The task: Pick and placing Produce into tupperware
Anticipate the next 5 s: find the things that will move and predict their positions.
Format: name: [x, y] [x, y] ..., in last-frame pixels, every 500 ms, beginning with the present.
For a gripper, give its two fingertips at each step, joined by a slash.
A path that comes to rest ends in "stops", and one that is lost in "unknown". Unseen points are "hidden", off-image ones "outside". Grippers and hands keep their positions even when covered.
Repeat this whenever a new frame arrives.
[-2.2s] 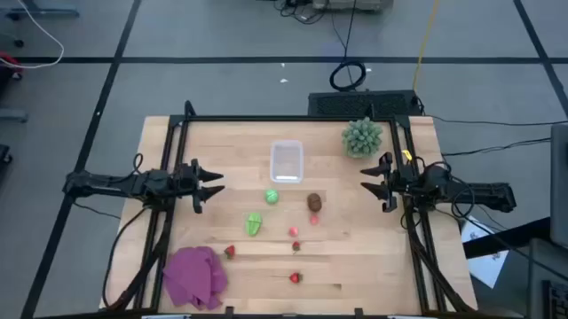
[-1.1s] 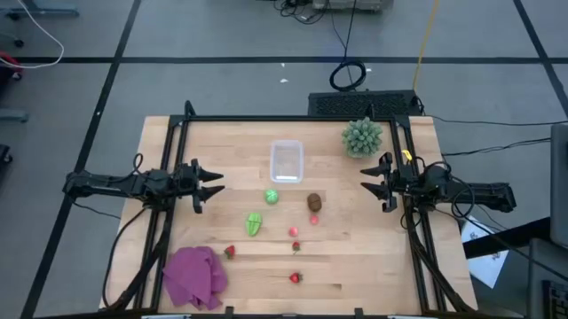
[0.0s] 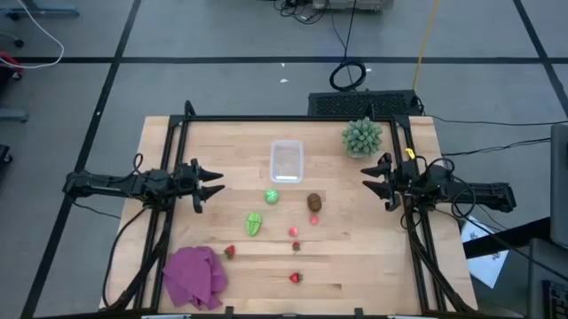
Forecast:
robot's left gripper: [224, 177]/[225, 187] [223, 174]/[224, 184] [195, 152]/[195, 165] [196, 143]/[199, 156] [192, 134]/[196, 146] [194, 138]/[200, 149] [192, 143]/[198, 153] [192, 148]/[198, 158] stops
robot's right gripper: [360, 183]/[359, 173] [365, 177]/[365, 165] [331, 148]/[334, 134] [333, 131]/[339, 116] [323, 137]/[327, 124] [320, 167]/[326, 158] [318, 170]/[327, 166] [299, 168]/[308, 164] [305, 180]/[315, 179] [310, 201]/[320, 201] [312, 199]/[321, 199]

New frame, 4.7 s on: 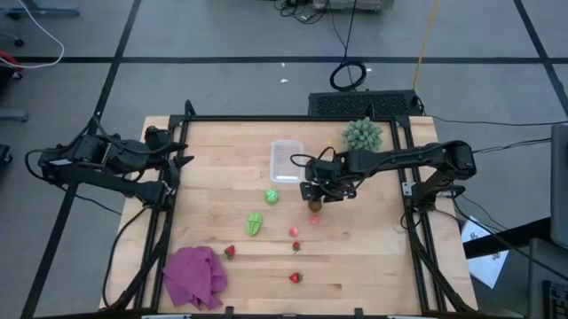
robot's right gripper: [312, 202]/[322, 202] [312, 195]/[322, 195] [319, 189]/[329, 189] [311, 187]/[321, 187] [308, 187]/[317, 188] [307, 187]/[317, 186] [313, 196]/[323, 193] [309, 198]/[320, 196] [308, 198]/[324, 195] [304, 201]/[322, 197] [307, 204]/[324, 200]

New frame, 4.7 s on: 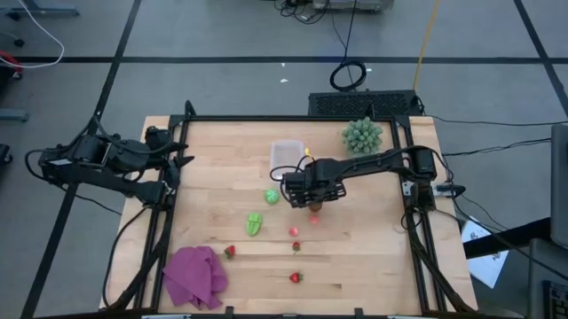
brown kiwi: [314, 202] [314, 202] [314, 202] [314, 202] [314, 202] [307, 199] [297, 194] hidden hidden hidden hidden
robot's right gripper: [307, 204]/[324, 200] [306, 205]/[323, 201] [307, 204]/[322, 201] [307, 203]/[322, 200] [308, 203]/[320, 201] [307, 199]/[318, 198] [275, 186]/[285, 185] [272, 163]/[281, 162] [278, 162]/[288, 161] stops

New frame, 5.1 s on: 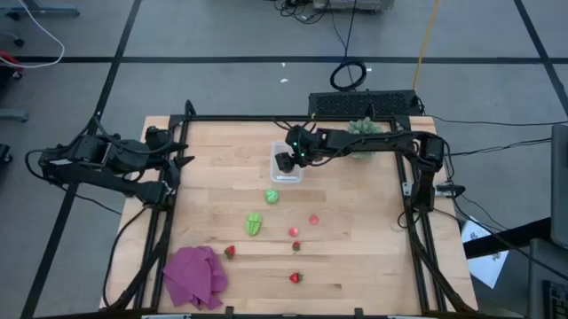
robot's right gripper: [281, 164]/[291, 161] [280, 164]/[290, 161] [281, 161]/[291, 158] [278, 162]/[288, 159] [278, 162]/[287, 159] [276, 160]/[284, 156] [281, 151]/[290, 145] [285, 165]/[293, 157] stops

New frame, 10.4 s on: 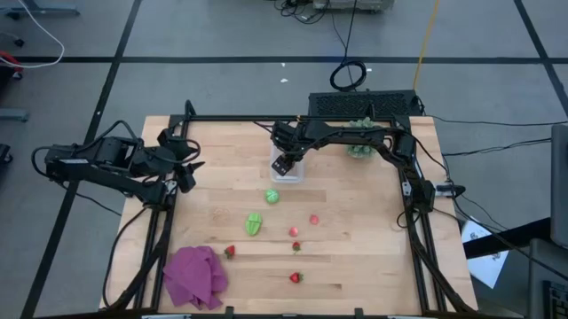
robot's right gripper: [282, 166]/[290, 157] [281, 167]/[292, 155] [278, 160]/[290, 148] [286, 181]/[298, 167] [303, 201]/[316, 186] [299, 212]/[312, 197] [300, 222]/[311, 207] [305, 230]/[316, 216] [310, 225]/[322, 212] stops

